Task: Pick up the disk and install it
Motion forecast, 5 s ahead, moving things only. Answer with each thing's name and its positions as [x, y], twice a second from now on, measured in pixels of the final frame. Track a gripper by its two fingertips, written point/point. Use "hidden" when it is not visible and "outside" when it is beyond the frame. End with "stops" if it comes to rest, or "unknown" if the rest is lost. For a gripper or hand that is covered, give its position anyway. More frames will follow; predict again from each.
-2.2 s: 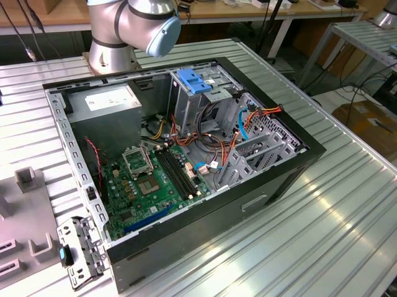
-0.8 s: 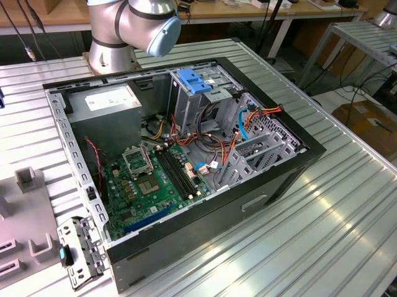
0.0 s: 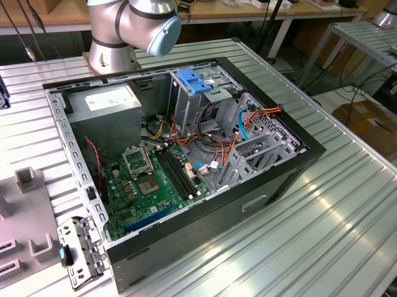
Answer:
hard disk in blue caddy: [0, 59] [0, 58] [0, 56] [0, 55] [2, 54] [6, 53] [10, 53] [17, 52] [20, 51] stops

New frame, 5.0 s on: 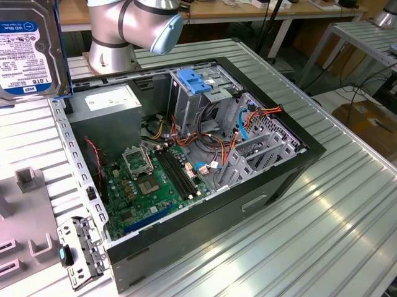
hard disk in blue caddy: [22, 51] [23, 51] [24, 51] [25, 51] [26, 51] [27, 51] [27, 51] [28, 51] [31, 55] [38, 62] [49, 62]
gripper: outside outside outside outside outside outside outside outside outside outside [6, 34]/[10, 47]

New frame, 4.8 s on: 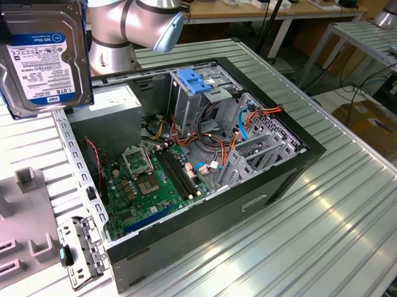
hard disk in blue caddy: [46, 62] [54, 61] [68, 60] [81, 59] [92, 62] [106, 64] [121, 63] [139, 61] [158, 59] [161, 58] [164, 58]
gripper: [2, 34]/[5, 47] [14, 34]/[18, 47] [33, 34]/[37, 46] [46, 33]/[52, 45] [63, 37]/[69, 49] [76, 40]/[83, 53] [92, 40]/[99, 52] [116, 38]/[124, 49] [134, 37]/[142, 48] [141, 36]/[150, 47] [142, 36]/[151, 47]

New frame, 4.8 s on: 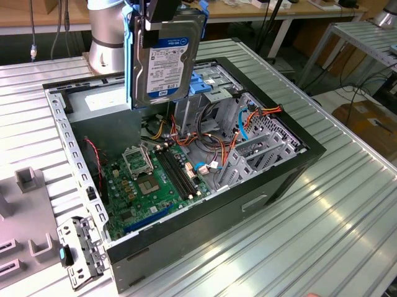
hard disk in blue caddy: [164, 58] [164, 58] [164, 58] [167, 61] [172, 66] [179, 70] [190, 69] [197, 69] [197, 69] [198, 70] [202, 75]
gripper: [142, 36]/[151, 47] [143, 36]/[151, 47] [143, 36]/[151, 47] [146, 40]/[154, 51] [150, 45]/[159, 56] [156, 48]/[166, 60] [171, 48]/[181, 59] [177, 48]/[187, 59] stops

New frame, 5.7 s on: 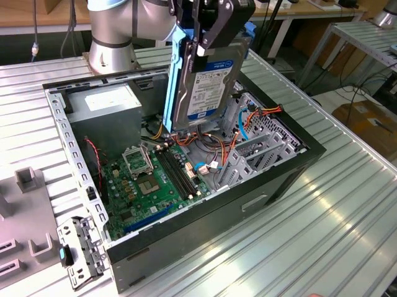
hard disk in blue caddy: [207, 80] [214, 82] [221, 84] [228, 86] [231, 86] [234, 86] [238, 86] [246, 90] [255, 95] [264, 100] [274, 105]
gripper: [188, 59]/[199, 71] [198, 61]/[209, 72] [207, 61]/[218, 72] [211, 65]/[222, 77] [222, 66]/[234, 77] [223, 66]/[235, 77] [223, 66]/[235, 77] [224, 67]/[236, 78] [238, 79]/[250, 90] [250, 84]/[262, 95] [264, 88]/[276, 98]

